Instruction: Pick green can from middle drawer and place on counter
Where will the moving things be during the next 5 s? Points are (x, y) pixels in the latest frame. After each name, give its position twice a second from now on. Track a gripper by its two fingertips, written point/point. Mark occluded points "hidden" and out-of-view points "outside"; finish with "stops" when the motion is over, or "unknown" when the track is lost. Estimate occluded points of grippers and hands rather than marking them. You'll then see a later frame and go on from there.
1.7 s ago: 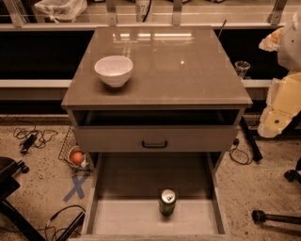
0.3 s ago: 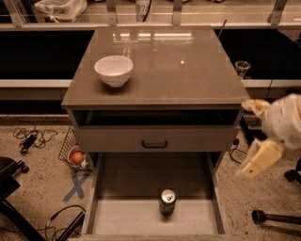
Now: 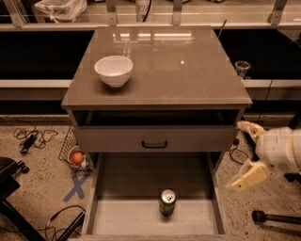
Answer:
robot gripper: (228, 188)/(238, 124) (221, 205)/(234, 142) (215, 211)/(229, 148) (207, 214)/(220, 153) (192, 221)/(206, 166) (184, 222)/(197, 171) (178, 223)/(190, 175) (170, 219)/(181, 180) (164, 212)/(172, 184) (161, 208)/(166, 187) (158, 206)/(164, 185)

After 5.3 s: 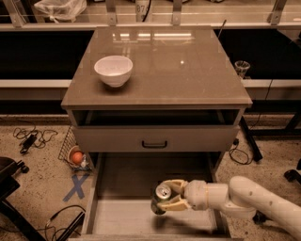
green can: (161, 199) (168, 180) (175, 162) (179, 146) (180, 138) (191, 88) (199, 44) (198, 23) (196, 19) (196, 33) (196, 47)
robot gripper: (158, 205)/(163, 183) (163, 185)/(170, 163) (169, 164)/(176, 143) (173, 147)/(181, 127) (174, 137)/(182, 120) (183, 85)/(191, 69) (190, 37)/(198, 25) (188, 16)/(195, 7) (186, 12)/(192, 4) (187, 26)/(193, 18) (189, 40)/(193, 32)

